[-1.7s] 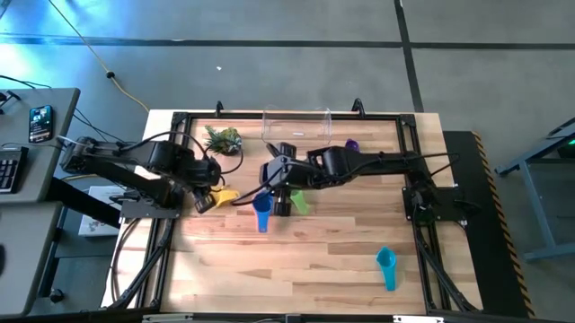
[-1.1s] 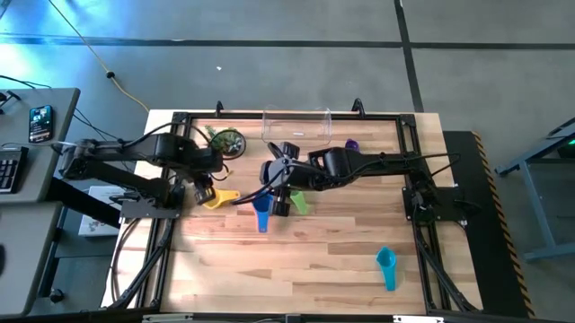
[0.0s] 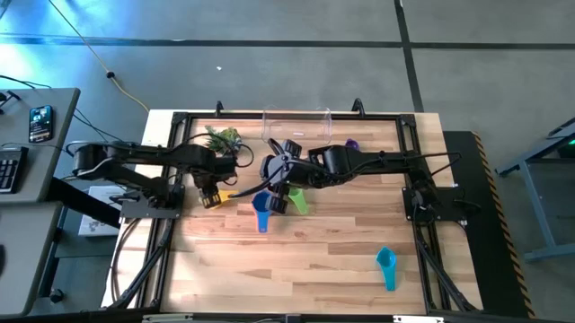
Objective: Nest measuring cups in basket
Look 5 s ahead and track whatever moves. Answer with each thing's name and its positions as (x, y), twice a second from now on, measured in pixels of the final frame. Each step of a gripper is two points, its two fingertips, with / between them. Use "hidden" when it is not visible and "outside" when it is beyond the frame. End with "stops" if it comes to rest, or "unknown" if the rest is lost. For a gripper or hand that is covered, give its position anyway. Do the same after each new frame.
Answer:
yellow measuring cup: (220, 198) (219, 198) (218, 199) (215, 204) (220, 217) (222, 243) (229, 259) (236, 261) stops
robot's left gripper: (209, 186)/(210, 193) (208, 188)/(210, 194) (210, 192)/(210, 192) (206, 196)/(206, 196) (211, 211)/(211, 211) (214, 236)/(214, 236) (219, 252)/(219, 253) (227, 253)/(227, 253) (233, 250)/(233, 253) (228, 251)/(230, 256) (222, 241)/(224, 247)
robot's right gripper: (264, 180)/(266, 175) (264, 179)/(266, 173) (264, 179)/(266, 173) (265, 175)/(267, 170) (267, 161)/(270, 156) (273, 140)/(278, 136) (271, 144)/(275, 139) (270, 147)/(274, 142) stops

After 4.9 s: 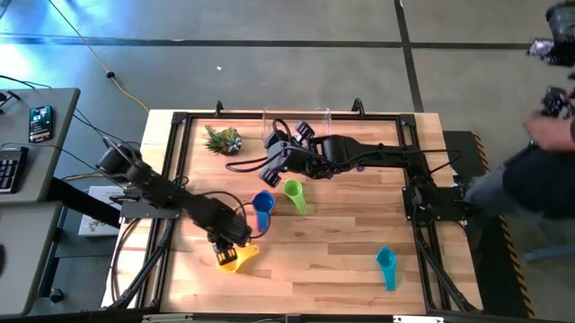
robot's left gripper: (222, 242)/(224, 248) (216, 232)/(219, 237) (209, 219)/(211, 224) (205, 210)/(206, 216) stops
robot's right gripper: (269, 149)/(273, 145) (257, 174)/(259, 169) (239, 211)/(240, 204) (222, 227)/(223, 217) (222, 245)/(222, 236) (224, 251)/(224, 242) (227, 254)/(227, 246) (230, 255)/(230, 247) (233, 253)/(233, 246) (235, 251)/(235, 249) (232, 249)/(232, 249)

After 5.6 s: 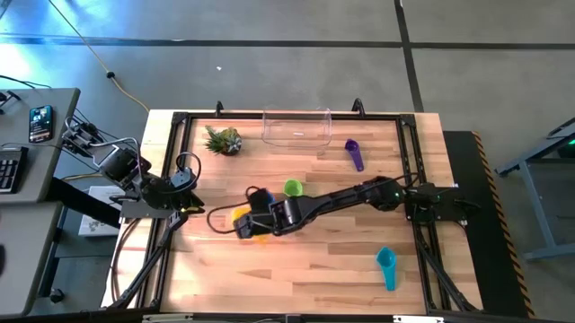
yellow measuring cup: (247, 223) (259, 207) (265, 204) stops
robot's right gripper: (252, 213)/(252, 213) (268, 200)/(268, 200) (273, 197)/(273, 197) (273, 197)/(275, 197) (278, 198)/(282, 198) (282, 212)/(287, 211) (279, 218)/(283, 217) (276, 218)/(280, 218) (286, 204)/(290, 202) (291, 187)/(294, 184) (298, 168)/(301, 164)

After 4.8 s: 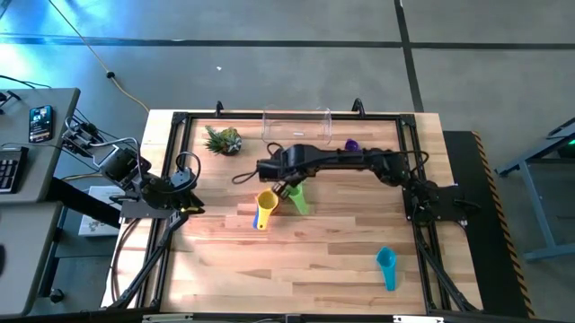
robot's left gripper: (204, 206)/(204, 211) (207, 199)/(208, 205) (210, 188)/(212, 193) (211, 182)/(214, 187) (212, 177)/(215, 182) (212, 171)/(215, 176) (212, 164)/(215, 168) stops
robot's right gripper: (294, 175)/(297, 171) (302, 160)/(305, 156) (309, 148)/(311, 144) (321, 147)/(324, 144) (322, 163)/(325, 161) (301, 174)/(307, 171) (297, 181)/(302, 178) (298, 185)/(303, 182) (297, 186)/(302, 183) (299, 185)/(300, 185) (297, 187)/(297, 187)

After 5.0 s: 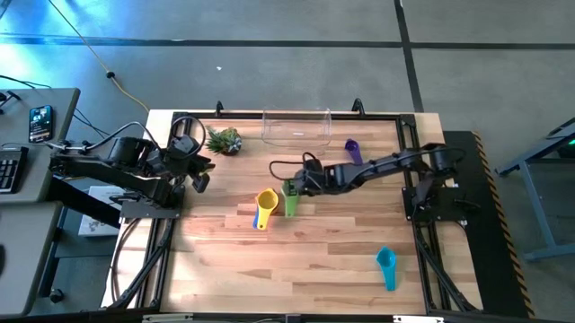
green measuring cup: (291, 196) (276, 195) (264, 197) (266, 207) stops
robot's right gripper: (297, 187)/(297, 187) (288, 178)/(288, 178) (273, 192)/(273, 192) (277, 199)/(277, 199) (277, 199)/(279, 199) (283, 198)/(286, 198) (299, 208)/(302, 207) (328, 208)/(331, 206) (359, 216)/(362, 214) (376, 232)/(379, 231) (381, 256)/(384, 255)

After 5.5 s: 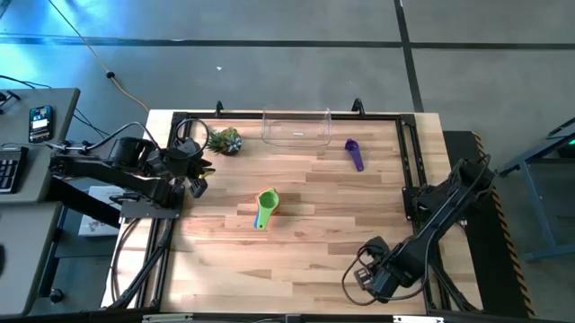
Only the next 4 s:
teal measuring cup: hidden hidden hidden hidden (340, 248) (312, 221) (283, 195) (270, 195) (269, 205)
robot's right gripper: (375, 273)/(379, 271) (376, 267)/(384, 263) (377, 262)/(379, 261) (369, 258)/(369, 258) (334, 238)/(334, 238) (297, 202)/(297, 202) (272, 174)/(272, 174) (263, 186)/(263, 186) (265, 197)/(265, 197)

